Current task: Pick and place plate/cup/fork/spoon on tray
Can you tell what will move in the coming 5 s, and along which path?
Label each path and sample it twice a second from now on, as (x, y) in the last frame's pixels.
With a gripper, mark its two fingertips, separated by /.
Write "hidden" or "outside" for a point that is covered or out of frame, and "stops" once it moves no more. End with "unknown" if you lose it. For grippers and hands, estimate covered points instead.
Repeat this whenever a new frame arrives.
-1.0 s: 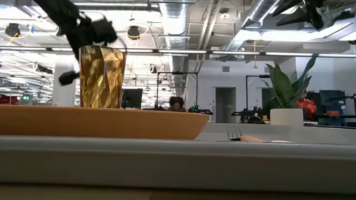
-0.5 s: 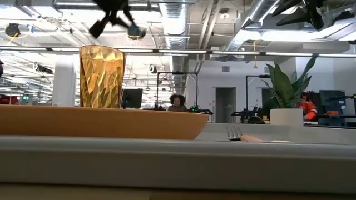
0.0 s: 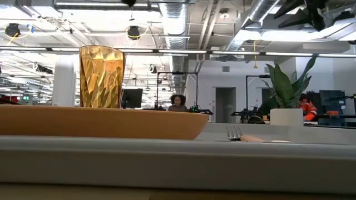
metal spoon with teal handle: hidden hidden (284, 58) (283, 86) (289, 115) (285, 119) (274, 128) (269, 132) stops
robot's left gripper: outside outside (279, 63)/(279, 63) (279, 93)/(279, 93) (287, 121)/(287, 121) (282, 126)/(282, 126) (280, 127)/(286, 124) (288, 64)/(294, 59) outside outside outside
robot's right gripper: (272, 19)/(277, 29) (275, 24)/(280, 32) (277, 26)/(282, 35) (277, 26)/(282, 35) (277, 26)/(282, 34) (277, 26)/(282, 35) (277, 26)/(282, 35) (275, 22)/(279, 31) (272, 10)/(274, 20) outside outside

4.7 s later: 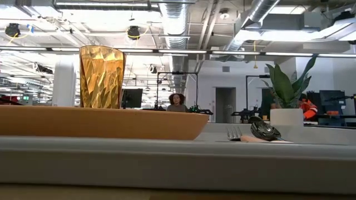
robot's left gripper: outside outside outside (68, 5)/(64, 1) (82, 30)/(80, 26) (81, 34)/(79, 31) stops
robot's right gripper: outside outside/(290, 0) (287, 7)/(279, 21) (277, 32)/(272, 43) (275, 49)/(271, 59) (275, 57)/(272, 67) stops

